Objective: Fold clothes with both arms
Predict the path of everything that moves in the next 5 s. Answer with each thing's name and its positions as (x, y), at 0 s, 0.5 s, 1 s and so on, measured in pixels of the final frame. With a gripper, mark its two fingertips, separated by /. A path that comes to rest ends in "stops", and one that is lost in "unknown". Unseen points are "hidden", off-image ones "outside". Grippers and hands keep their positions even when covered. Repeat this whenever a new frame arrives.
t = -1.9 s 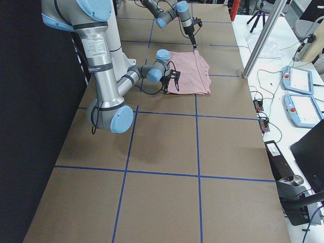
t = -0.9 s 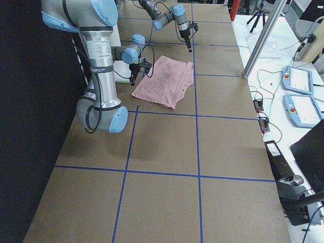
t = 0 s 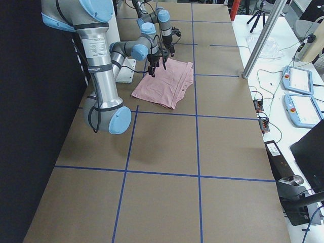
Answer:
pink shirt: (165, 82) (165, 82) (165, 82) (165, 82) (166, 82) (169, 80) (172, 78) (177, 77) (183, 76) (188, 75) (188, 75)
robot's left gripper: (168, 53)/(172, 58) (160, 54)/(164, 60) (158, 56)/(162, 61) (159, 56)/(163, 61) (161, 59)/(161, 59) (167, 56)/(167, 56) (185, 55)/(185, 55) (202, 56)/(202, 56) (212, 61)/(212, 61) (213, 60)/(213, 61) (205, 54)/(208, 58)
robot's right gripper: (157, 67)/(154, 77) (162, 66)/(159, 76) (163, 65)/(160, 75) (163, 64)/(160, 74) (163, 64)/(160, 74) (163, 64)/(160, 74) (163, 65)/(160, 75) (163, 66)/(160, 76) (164, 67)/(160, 77) (165, 68)/(161, 77) (166, 67)/(163, 76)

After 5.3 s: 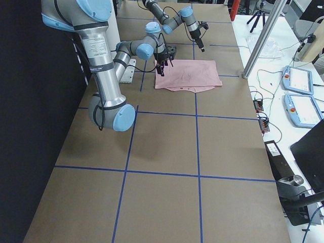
robot's left gripper: (200, 49)/(202, 53) (178, 45)/(181, 48) (161, 53)/(165, 58) (156, 57)/(160, 62) (154, 59)/(158, 64) (155, 60)/(158, 64) (156, 62)/(157, 63) (156, 62)/(156, 62) (158, 59)/(158, 60) (161, 58)/(161, 58) (161, 57)/(161, 58)
robot's right gripper: (167, 66)/(163, 76) (167, 65)/(163, 75) (167, 66)/(163, 75) (167, 65)/(164, 75) (167, 65)/(163, 75) (167, 65)/(164, 75) (167, 65)/(164, 75) (167, 66)/(164, 75) (167, 70)/(162, 78) (166, 73)/(160, 80) (166, 77)/(160, 84)

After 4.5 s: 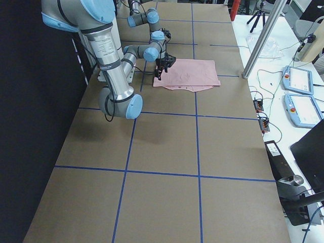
pink shirt: (186, 74) (186, 74) (186, 74) (186, 74) (186, 74) (186, 74) (187, 74) (187, 74) (184, 73) (179, 73) (174, 72)
robot's left gripper: (161, 58)/(161, 58) (161, 57)/(161, 58) (161, 57)/(161, 57) (161, 57)/(161, 58) (161, 57)/(162, 58) (161, 57)/(162, 58) (161, 57)/(162, 58) (161, 57)/(161, 57) (155, 53)/(156, 53) (142, 49)/(142, 49) (145, 49)/(145, 49)
robot's right gripper: (166, 73)/(160, 80) (166, 77)/(160, 84) (166, 79)/(159, 85) (163, 78)/(156, 85) (161, 79)/(154, 85) (160, 80)/(155, 85) (160, 81)/(158, 83) (160, 79)/(159, 79) (157, 75)/(157, 76) (147, 68)/(147, 68) (150, 68)/(150, 69)

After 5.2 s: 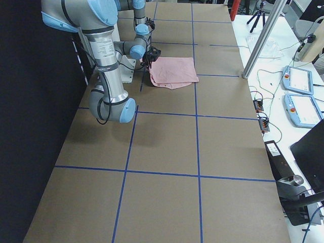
pink shirt: (172, 71) (175, 72) (180, 73) (185, 73) (189, 73) (192, 73) stops
robot's left gripper: (150, 49)/(150, 49) (158, 52)/(159, 53) (172, 53)/(173, 53) (192, 53)/(192, 53) (195, 49)/(199, 52) (196, 45)/(201, 48) (202, 27)/(204, 30) (206, 6)/(206, 12) outside outside outside/(185, 0)
robot's right gripper: (154, 69)/(153, 70) (164, 72)/(163, 73) (179, 72)/(179, 72) (200, 72)/(199, 73) (211, 70)/(208, 77) (218, 72)/(215, 81) (224, 88)/(226, 98) (221, 120)/(229, 132) (203, 142)/(210, 159) (195, 145)/(199, 163) (191, 149)/(194, 167)

